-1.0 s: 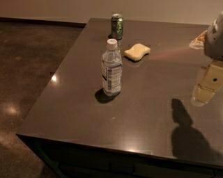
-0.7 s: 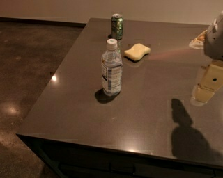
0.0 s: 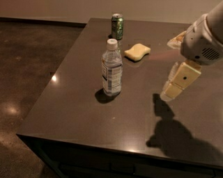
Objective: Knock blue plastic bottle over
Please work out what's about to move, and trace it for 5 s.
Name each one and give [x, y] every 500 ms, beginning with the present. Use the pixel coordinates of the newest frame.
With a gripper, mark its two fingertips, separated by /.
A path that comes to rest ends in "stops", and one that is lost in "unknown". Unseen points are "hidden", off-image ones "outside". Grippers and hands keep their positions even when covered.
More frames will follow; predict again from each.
clear plastic water bottle: [112, 70] [112, 70] [112, 70] [112, 70] [112, 70] [113, 69] [118, 67] [131, 62] [146, 64] [155, 71] [159, 76]
robot gripper: [164, 98]/[169, 44] [137, 91]/[148, 44] [121, 87]/[135, 46] [109, 85]/[123, 48] [99, 84]/[114, 50] [99, 78]/[111, 58] [105, 71]/[113, 61] [118, 66]/[126, 55] [135, 71]/[139, 60] [145, 80]/[147, 68] [148, 87]/[148, 74]

